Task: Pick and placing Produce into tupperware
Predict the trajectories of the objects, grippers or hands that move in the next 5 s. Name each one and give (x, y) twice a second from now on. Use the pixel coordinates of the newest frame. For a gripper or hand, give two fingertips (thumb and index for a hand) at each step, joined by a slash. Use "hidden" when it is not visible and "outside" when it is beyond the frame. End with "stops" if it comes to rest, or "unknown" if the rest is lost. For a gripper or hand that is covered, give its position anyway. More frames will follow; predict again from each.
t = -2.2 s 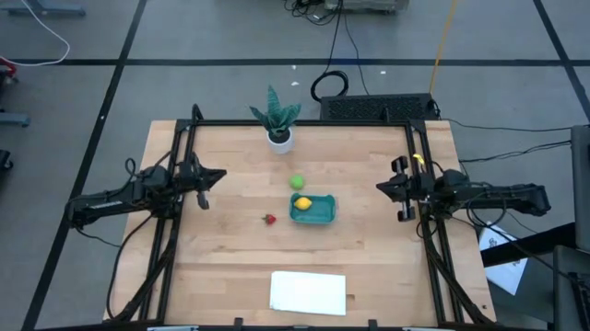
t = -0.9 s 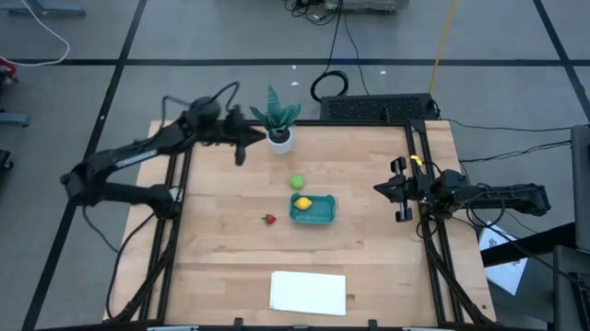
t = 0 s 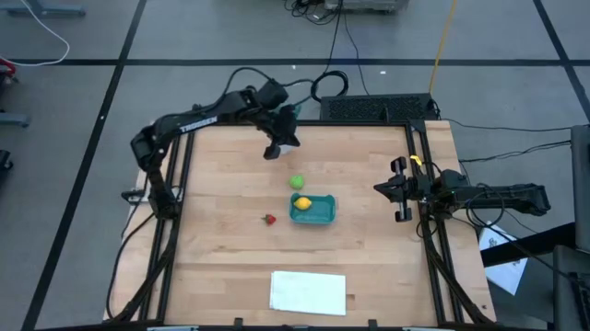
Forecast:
robot's left gripper: (299, 144)/(299, 145) (305, 150)/(305, 151) (304, 160)/(303, 160) (306, 162)/(302, 165) (310, 165)/(295, 177) (306, 160)/(294, 175) (307, 167)/(293, 182) (309, 170)/(295, 184) (307, 163)/(296, 180) (309, 169)/(303, 188) (323, 156)/(321, 178)

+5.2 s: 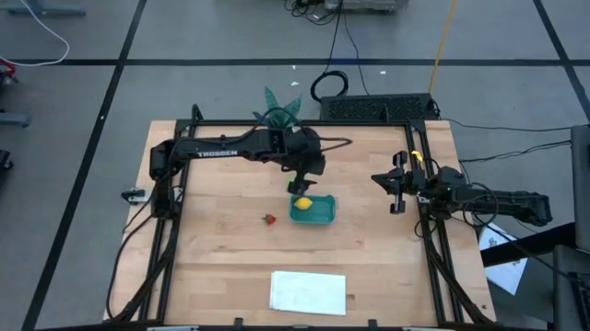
robot's left gripper: (322, 160)/(316, 181) (324, 165)/(308, 179) (311, 169)/(292, 174) (321, 162)/(305, 170) (309, 171)/(291, 177) (307, 180)/(289, 186) (306, 175)/(288, 182) (306, 175)/(289, 181) (307, 180)/(289, 185) stops

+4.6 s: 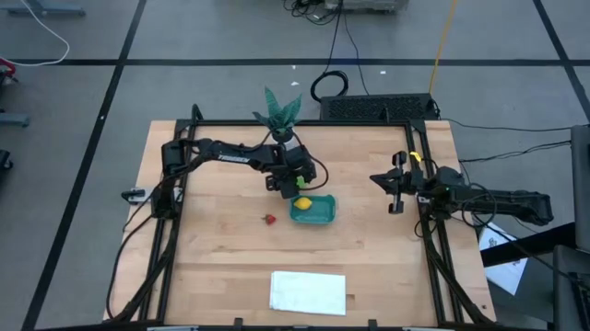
green lime: (299, 181) (299, 181) (296, 181) hidden hidden hidden hidden hidden hidden hidden (283, 157)
robot's left gripper: (309, 183)/(291, 188) (308, 183)/(292, 188) (303, 184)/(292, 187) (301, 184)/(294, 185) (306, 182)/(291, 187) (305, 178)/(289, 187) (305, 177)/(290, 187) (305, 176)/(290, 186) (302, 178)/(293, 183) (300, 176)/(293, 180) (307, 158)/(301, 166)

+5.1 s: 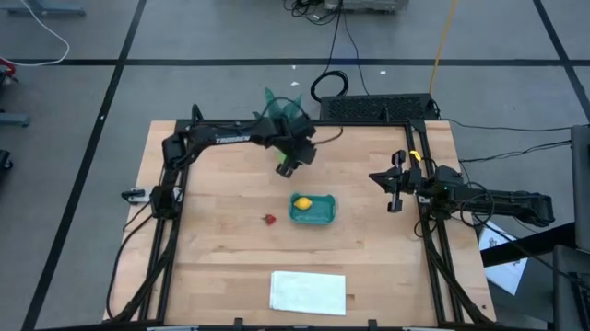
human hand: outside outside (274, 329)/(267, 318) (281, 325)/(264, 307) (288, 320)/(262, 297) (289, 319)/(265, 296) (285, 323)/(265, 298) (289, 325)/(268, 301) (292, 325)/(272, 302) (289, 329)/(279, 309) outside
robot's left gripper: (308, 154)/(302, 165) (299, 165)/(284, 178) (300, 162)/(283, 172) (294, 154)/(278, 164) (292, 155)/(275, 163) (294, 153)/(277, 161) (290, 156)/(280, 161) (292, 157)/(282, 161) (296, 155)/(285, 160) (304, 155)/(293, 161) (312, 168)/(301, 175)

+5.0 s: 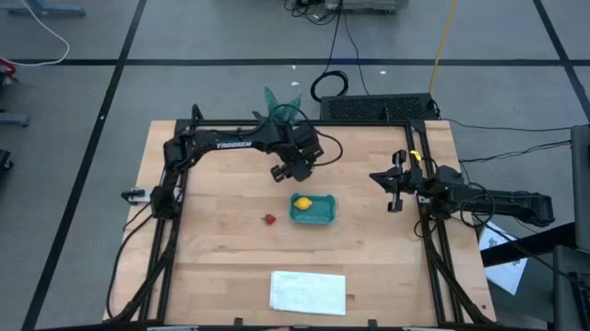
green lime: hidden (316, 181) (320, 185) (325, 185) (328, 182) (329, 181) (325, 189) (320, 198) (319, 199) (320, 194) (323, 201)
robot's left gripper: (312, 168)/(301, 175) (323, 176)/(313, 186) (325, 181)/(318, 192) (327, 183)/(323, 193) (327, 179)/(324, 190) (331, 177)/(331, 188) (327, 192)/(326, 202) (320, 196)/(321, 205) (320, 199)/(321, 207) (319, 191)/(320, 200) (323, 197)/(323, 207)

